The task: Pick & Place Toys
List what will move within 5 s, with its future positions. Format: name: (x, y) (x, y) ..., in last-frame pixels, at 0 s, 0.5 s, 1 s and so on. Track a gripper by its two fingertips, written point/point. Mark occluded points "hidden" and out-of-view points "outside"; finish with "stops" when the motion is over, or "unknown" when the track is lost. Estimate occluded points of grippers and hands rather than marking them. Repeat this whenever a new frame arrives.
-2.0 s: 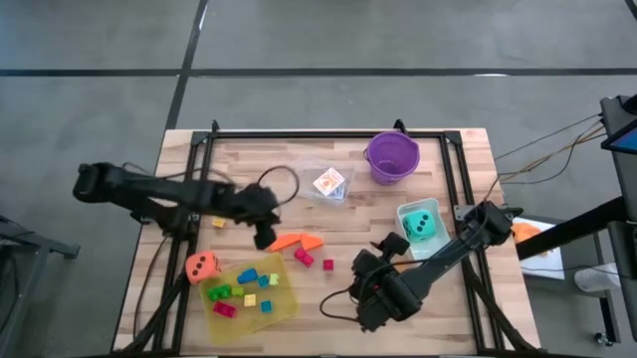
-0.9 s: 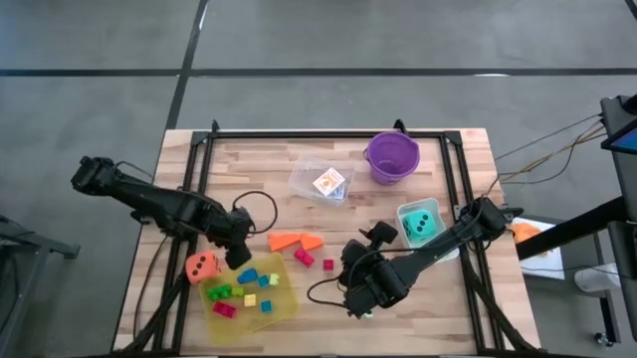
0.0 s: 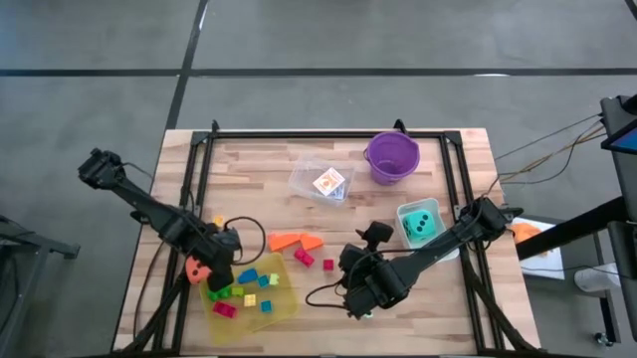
robot's left gripper: (225, 259)/(230, 274) (215, 257)/(223, 281) (203, 251)/(213, 273) (197, 254)/(205, 278) (195, 251)/(202, 275) (200, 250)/(204, 274) (203, 249)/(204, 274) (204, 251)/(204, 276) stops
robot's right gripper: (348, 248)/(357, 231) (346, 249)/(356, 232) (345, 250)/(354, 232) (343, 251)/(353, 234) (343, 251)/(352, 234) (340, 253)/(350, 235) (339, 253)/(350, 235) (337, 254)/(347, 237) stops

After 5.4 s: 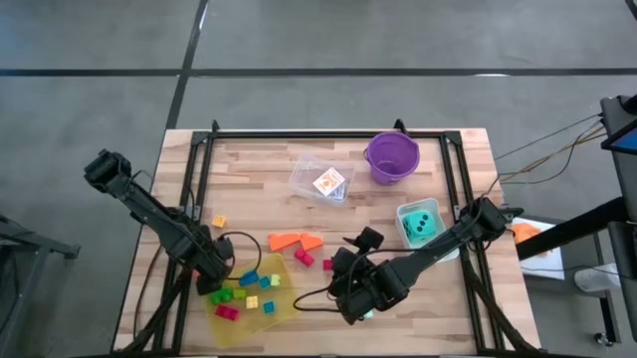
large orange die: (207, 266) (212, 262) (220, 257) (231, 251) (245, 249) (258, 252) stops
robot's left gripper: (209, 255)/(213, 274) (205, 248)/(212, 265) (212, 246)/(219, 263) (217, 241)/(225, 258) (239, 239)/(244, 259) (251, 240)/(252, 262) stops
robot's right gripper: (333, 257)/(344, 239) (332, 257)/(343, 240) (332, 257)/(343, 240) (332, 257)/(343, 240) (330, 258)/(341, 241) (329, 259)/(340, 241) (317, 253)/(329, 235) (306, 250)/(318, 231) (303, 252)/(319, 234) (294, 268)/(306, 247) (295, 265)/(307, 243)

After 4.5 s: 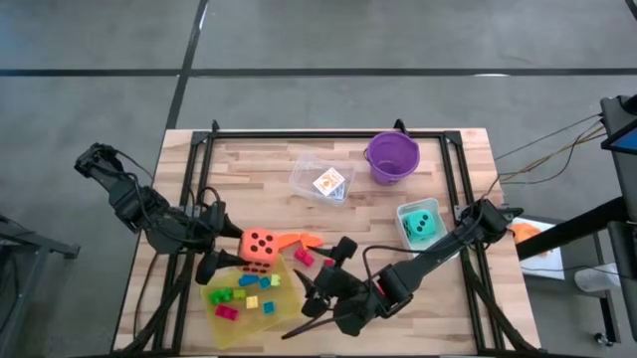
large orange die: (259, 251) (259, 252) (259, 258) (260, 264) (259, 266) (257, 271) (257, 269) (257, 268) (258, 275) (261, 281) (263, 282)
robot's left gripper: (251, 239)/(249, 260) (251, 239)/(249, 260) (253, 241)/(250, 262) (254, 251)/(247, 272) (255, 252)/(247, 273) (254, 255)/(245, 276) (255, 254)/(245, 276) (255, 257)/(244, 278) (259, 262)/(248, 283) (267, 264)/(254, 285) (268, 265)/(254, 286)
robot's right gripper: (294, 268)/(306, 247) (295, 265)/(307, 243) (287, 289)/(297, 257) (281, 291)/(288, 258) (278, 283)/(285, 254) (274, 291)/(276, 264) (271, 284)/(277, 255) (270, 283)/(274, 257) (266, 286)/(268, 259) stops

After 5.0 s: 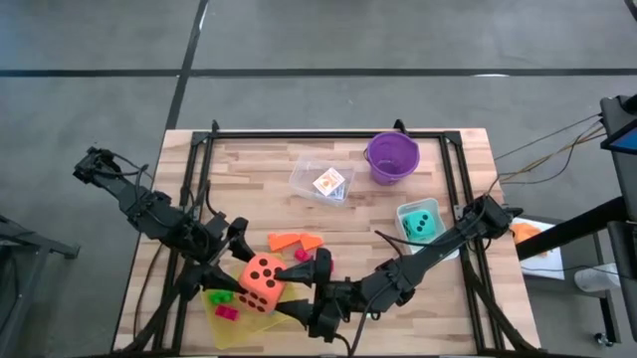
large orange die: (263, 282) (263, 285) (261, 288) (260, 290) (260, 291) (261, 291) (261, 293) (260, 298) (257, 302) (257, 296) (257, 285)
robot's left gripper: (268, 265)/(254, 286) (268, 266)/(253, 287) (267, 268)/(252, 288) (266, 268)/(252, 288) (265, 270)/(250, 291) (263, 274)/(249, 294) (259, 280)/(244, 300) (261, 286)/(245, 306) (263, 283)/(248, 303) (267, 276)/(248, 304) (266, 259)/(254, 289)
robot's right gripper: (266, 291)/(267, 263) (266, 290)/(266, 267) (265, 298)/(265, 271) (266, 302)/(265, 274) (268, 307)/(265, 280) (270, 305)/(268, 279) (273, 301)/(267, 271) (272, 301)/(263, 270) (268, 295)/(263, 280) (266, 295)/(262, 281) (269, 279)/(268, 267)

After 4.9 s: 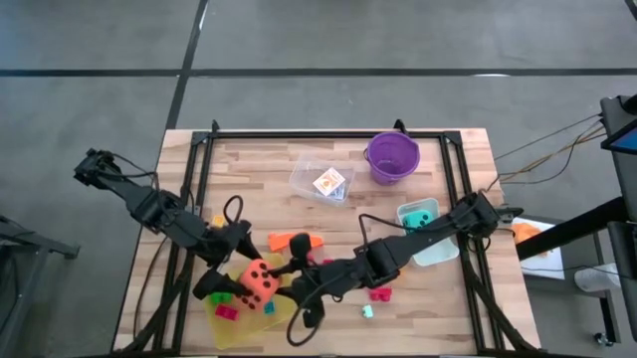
large orange die: (258, 285) (256, 285) (254, 292) (252, 298) (250, 300) (242, 281) (248, 272) (275, 259) (302, 245) (333, 235) (361, 236)
robot's left gripper: (267, 263)/(253, 293) (268, 256)/(259, 283) (270, 265)/(261, 286) (270, 269)/(260, 288) (270, 270)/(259, 290) (277, 258)/(268, 279) (271, 247)/(264, 268) (254, 229)/(251, 248) stops
robot's right gripper: (269, 282)/(267, 269) (268, 282)/(267, 271) (265, 290)/(261, 259) (258, 300)/(253, 269) (256, 295)/(253, 275) (255, 279)/(254, 271) (262, 273)/(262, 266) (280, 263)/(281, 257) (311, 249)/(312, 243) (340, 241)/(343, 236) (371, 243)/(375, 239)

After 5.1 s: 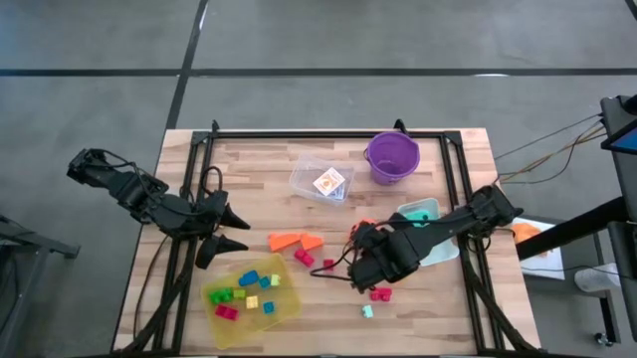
large orange die: (366, 237) (373, 240) (404, 240) hidden hidden (438, 248) (439, 248) (439, 247) (434, 246) stops
robot's right gripper: (371, 245)/(375, 241) (376, 250)/(380, 245) (411, 244)/(416, 241) (434, 248)/(438, 245) (441, 249)/(445, 246) (445, 250)/(449, 247) (440, 252)/(444, 249) (438, 252)/(442, 249) (432, 253)/(436, 250) stops

